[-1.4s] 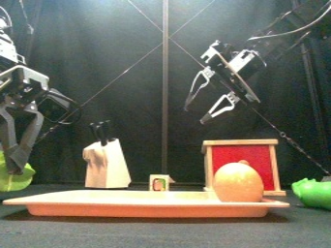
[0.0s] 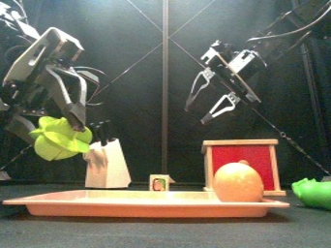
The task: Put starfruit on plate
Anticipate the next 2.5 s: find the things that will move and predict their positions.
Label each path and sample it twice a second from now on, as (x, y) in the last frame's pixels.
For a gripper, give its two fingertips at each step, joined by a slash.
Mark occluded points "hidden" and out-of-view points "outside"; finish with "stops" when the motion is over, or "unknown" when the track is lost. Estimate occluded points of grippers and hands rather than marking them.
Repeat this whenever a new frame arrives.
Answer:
green starfruit: (61, 138) (94, 149) (118, 163) (130, 174) (133, 177) (138, 179)
left gripper: (81, 130)/(39, 147) (117, 140)/(76, 164) (143, 153)/(102, 180) (155, 165)/(114, 192) (156, 163)/(115, 196) (158, 153)/(117, 193)

